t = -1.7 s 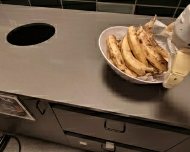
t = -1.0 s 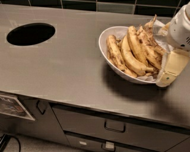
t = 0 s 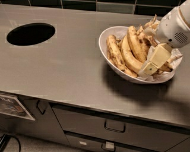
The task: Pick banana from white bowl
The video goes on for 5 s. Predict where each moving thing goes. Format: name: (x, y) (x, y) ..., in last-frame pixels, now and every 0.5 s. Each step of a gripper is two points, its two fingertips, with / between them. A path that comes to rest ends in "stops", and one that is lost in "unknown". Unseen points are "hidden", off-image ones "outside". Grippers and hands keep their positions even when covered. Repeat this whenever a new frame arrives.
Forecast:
robot gripper with cream fingers: (141, 75)/(144, 31) (135, 73)/(141, 31) (129, 70)/(138, 30) (123, 68)/(136, 31) (121, 64)/(137, 32) (120, 64)/(139, 36) (118, 63)/(139, 37) (115, 62)/(139, 36) (117, 59)/(138, 38) (118, 56)/(138, 39) (117, 54)/(138, 39)

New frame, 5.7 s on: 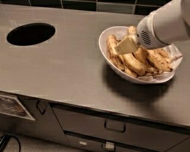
robot gripper with cream fingers: (117, 52)/(138, 38) (117, 51)/(138, 38) (118, 50)/(138, 39) (120, 50)/(139, 40) (120, 51)/(139, 40) (126, 47)/(138, 41) (128, 45)/(138, 41) (128, 45)/(138, 41) (126, 46)/(138, 41) (123, 48)/(138, 40) (120, 50)/(139, 40)

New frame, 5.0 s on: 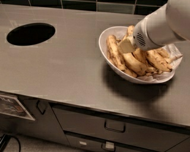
robot gripper with cream fingers: (120, 50)/(139, 40) (119, 50)/(139, 40) (119, 49)/(138, 39) (119, 49)/(138, 39) (120, 49)/(138, 39) (121, 49)/(139, 40) (122, 48)/(138, 40) (122, 48)/(138, 40) (122, 48)/(138, 40) (125, 46)/(138, 40) (129, 45)/(139, 39)

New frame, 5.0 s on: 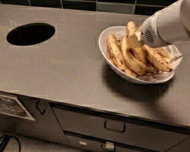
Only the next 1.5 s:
spotted yellow banana: (136, 44) (134, 41) (134, 39) (138, 32)
robot gripper with cream fingers: (129, 45)/(139, 39) (127, 42)/(138, 36) (128, 38)/(138, 32) (132, 31)/(141, 25)

